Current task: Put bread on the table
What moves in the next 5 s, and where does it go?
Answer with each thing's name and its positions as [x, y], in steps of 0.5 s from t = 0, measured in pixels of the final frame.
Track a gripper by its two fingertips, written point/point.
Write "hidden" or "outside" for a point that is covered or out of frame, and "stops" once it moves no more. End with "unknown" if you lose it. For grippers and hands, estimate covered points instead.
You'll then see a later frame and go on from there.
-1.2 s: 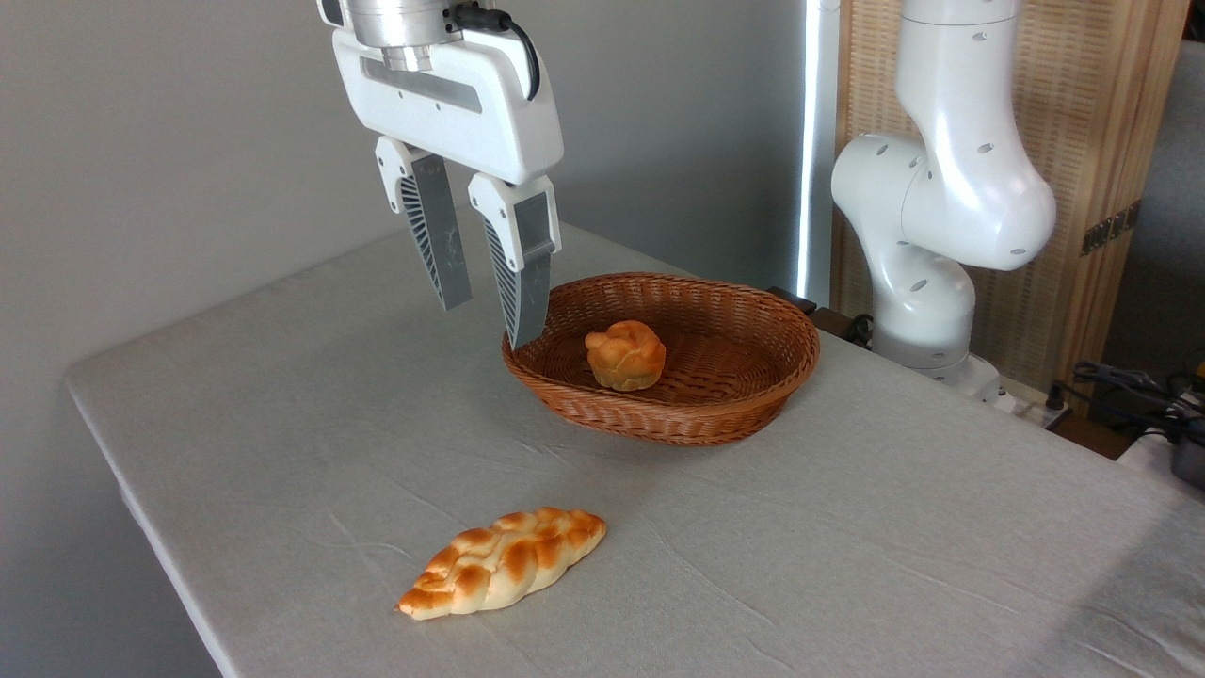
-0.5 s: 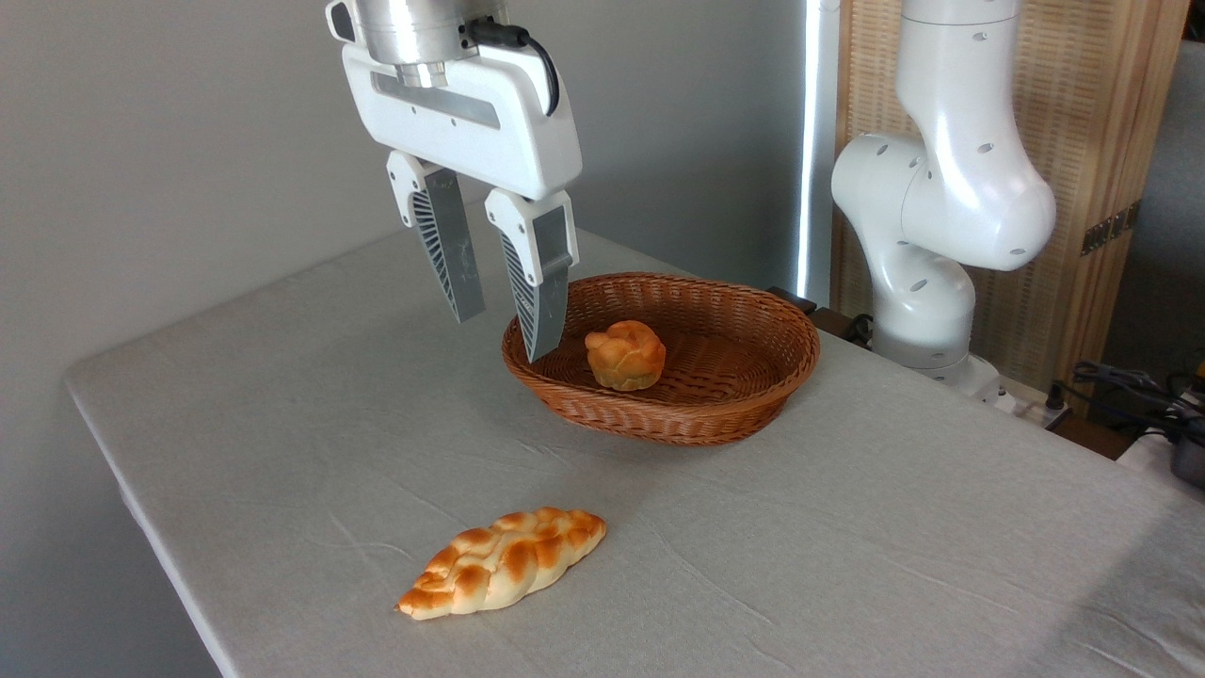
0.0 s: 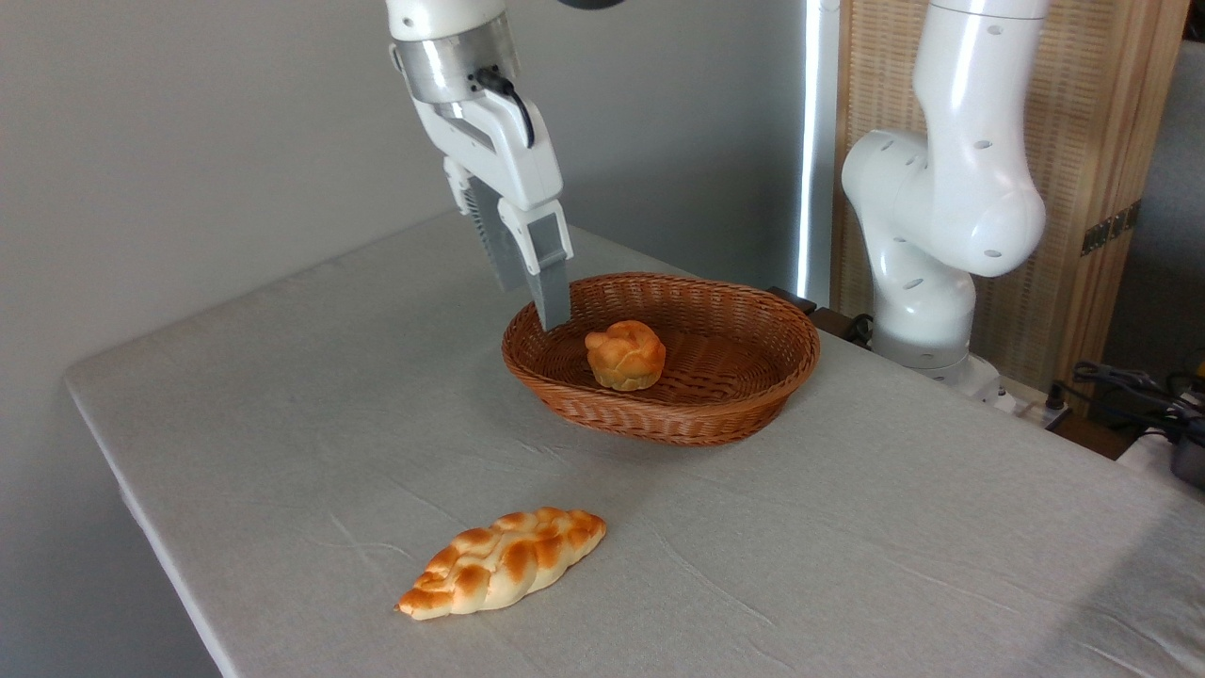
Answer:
small round bread bun: [625, 356] [625, 356] [625, 356] [627, 358] [629, 360] [594, 335] [526, 345] [441, 401] [413, 435] [407, 450] [407, 450]
robot gripper: [518, 286]/[557, 324] [574, 305]/[595, 333] [612, 330]/[635, 356] [620, 340]/[636, 359] [629, 350]/[638, 362] [595, 323]/[603, 331] [530, 330]/[536, 337] [447, 383]/[450, 393] [415, 403]/[416, 422] [394, 380]/[397, 418] [416, 313]/[476, 356]

